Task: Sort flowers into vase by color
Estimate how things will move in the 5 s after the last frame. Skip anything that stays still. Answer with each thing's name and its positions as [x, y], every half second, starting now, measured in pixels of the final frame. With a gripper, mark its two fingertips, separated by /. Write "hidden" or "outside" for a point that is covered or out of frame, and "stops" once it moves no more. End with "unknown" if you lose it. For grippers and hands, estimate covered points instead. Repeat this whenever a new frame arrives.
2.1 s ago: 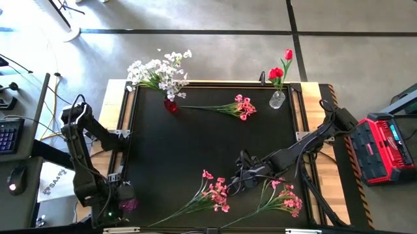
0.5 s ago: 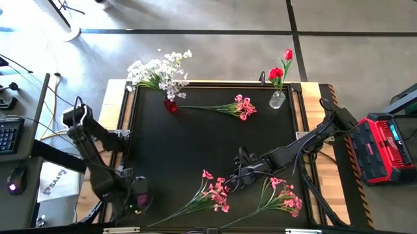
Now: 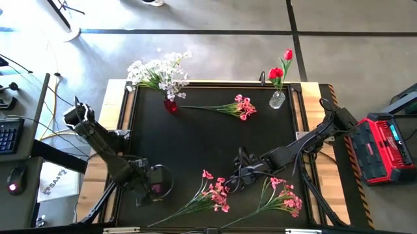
pink flower bouquet: [203, 198] [203, 198] [203, 198] [203, 198] [205, 197] [209, 195] [212, 193] [225, 164] [199, 135] [155, 158] [149, 161]
left gripper: [152, 200]/[158, 191] [154, 197]/[162, 188] [167, 203]/[175, 194] [179, 209]/[188, 200] [186, 210]/[193, 202] [188, 207]/[192, 202] [190, 204]/[192, 201] [200, 180]/[201, 177] [182, 151]/[182, 146] [150, 167]/[150, 163] [147, 172]/[147, 169]
right gripper: [225, 185]/[229, 190] [226, 186]/[230, 191] [226, 185]/[230, 191] [227, 185]/[231, 190] [229, 181]/[232, 187] [232, 176]/[235, 183] [235, 170]/[238, 179] [255, 137]/[255, 144] [258, 127]/[257, 133] [253, 128]/[250, 135] [251, 126]/[249, 131]

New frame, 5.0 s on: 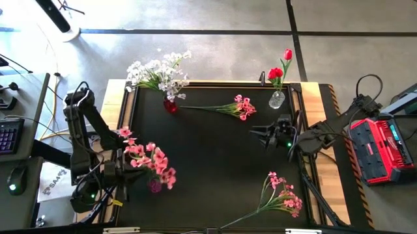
pink flower bouquet: [149, 161] [152, 169] [160, 172] [162, 175] stops
left gripper: [147, 172]/[147, 169] [149, 179]/[149, 176] [153, 178]/[153, 173] [152, 177]/[152, 167] [149, 161]/[149, 152] [150, 135]/[149, 127] [170, 116]/[167, 110] [204, 115]/[202, 107] [210, 115]/[209, 105] [216, 115]/[216, 104] [221, 114]/[221, 103]
right gripper: [251, 126]/[249, 131] [251, 127]/[248, 132] [250, 128]/[248, 132] [247, 137]/[244, 142] [243, 153]/[239, 158] [242, 167]/[239, 172] [237, 169]/[235, 175] [244, 169]/[244, 175] [248, 167]/[248, 173] [251, 166]/[252, 172] [254, 165]/[255, 171]

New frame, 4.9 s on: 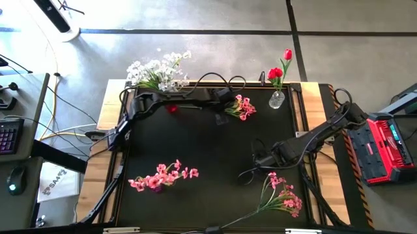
pink flower bouquet: [230, 108] [230, 108] [230, 108] [230, 108] [230, 107] [229, 105] [228, 103] [228, 103] [228, 103] [228, 103] [241, 92]
left gripper: [222, 114]/[222, 103] [217, 114]/[217, 102] [213, 113]/[213, 102] [209, 112]/[209, 103] [206, 110]/[207, 104] [206, 108]/[206, 105] [206, 107]/[206, 105] [206, 107]/[206, 105] [206, 107]/[206, 104] [206, 106]/[206, 104] [214, 96]/[214, 94]
right gripper: [254, 164]/[255, 171] [252, 165]/[254, 171] [251, 165]/[253, 172] [248, 165]/[250, 172] [245, 165]/[248, 171] [245, 164]/[248, 171] [245, 164]/[248, 171] [246, 163]/[248, 169] [252, 137]/[251, 143] [260, 120]/[257, 125] [264, 119]/[261, 124]

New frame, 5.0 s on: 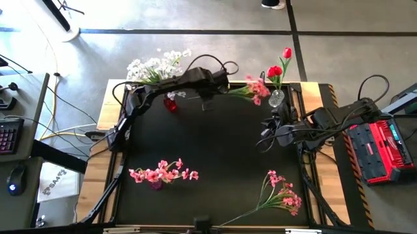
pink flower bouquet: [241, 92] [259, 78] [265, 58] [270, 38] [287, 63] [294, 75] [294, 82] [288, 88] [281, 94] [280, 96] [265, 76]
left gripper: [214, 96]/[214, 94] [226, 90]/[225, 87] [229, 85]/[229, 83] [233, 81]/[232, 78] [242, 102]/[241, 100] [244, 110]/[243, 108] [247, 114]/[246, 109] [256, 118]/[254, 108] [265, 123]/[262, 107] [268, 124]/[263, 110] [256, 101]/[254, 94]
right gripper: [264, 119]/[261, 124] [263, 120]/[260, 124] [263, 109]/[260, 114] [263, 98]/[259, 104] [266, 93]/[259, 102] [258, 97]/[253, 104] [252, 102]/[250, 105] [253, 108]/[252, 111] [255, 114]/[254, 118] stops

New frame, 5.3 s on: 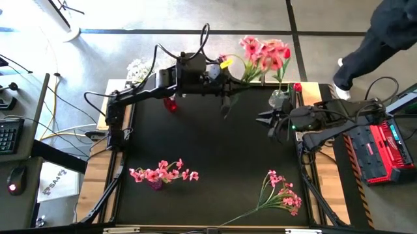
pink flower bouquet: [256, 65] [251, 79] [241, 90] [218, 95] [195, 99] [170, 104] [154, 117] [144, 133] [134, 144] [134, 147] [143, 148]
left gripper: [250, 88]/[248, 84] [237, 100]/[235, 97] [223, 111]/[222, 109] [206, 115]/[205, 112] [189, 118]/[188, 115] [171, 124]/[170, 121] [160, 136]/[159, 132] [151, 150]/[151, 147] [140, 162]/[140, 159] [140, 164]/[140, 161] [148, 164]/[149, 160]
right gripper: [258, 114]/[255, 120] [255, 129]/[253, 135] [247, 138]/[246, 144] [245, 133]/[243, 139] [244, 128]/[241, 134] [240, 126]/[238, 132] [237, 128]/[235, 133] [237, 131]/[234, 135] [239, 133]/[236, 136] stops

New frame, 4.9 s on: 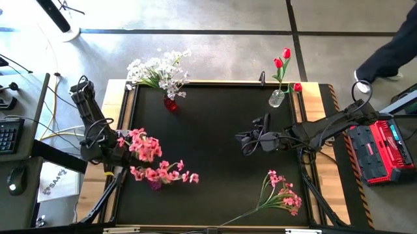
pink flower bouquet: [143, 148] [145, 145] [145, 146] [140, 141] [133, 130] [122, 125] [126, 132] [130, 133] [128, 131] [122, 125] [120, 123]
pink flower bouquet: [273, 198] [273, 198] [273, 198] [273, 198] [273, 198] [275, 198] [273, 196] [254, 197] [251, 195] stops
left gripper: [148, 164]/[149, 161] [149, 162]/[150, 159] [146, 161]/[147, 158] [141, 156]/[142, 152] [137, 148]/[138, 144] [129, 143]/[130, 139] [134, 144]/[135, 140] [130, 142]/[133, 133] [126, 128]/[133, 116] [118, 119]/[130, 104] [112, 116]/[125, 99]
right gripper: [237, 133]/[235, 136] [238, 143]/[236, 147] [240, 161]/[241, 166] [246, 179]/[248, 186] [252, 194]/[257, 203] [258, 204]/[261, 209] [257, 203]/[259, 206] [245, 190]/[244, 194] [229, 170]/[226, 180] [211, 137]/[206, 143] [196, 122]/[192, 129]

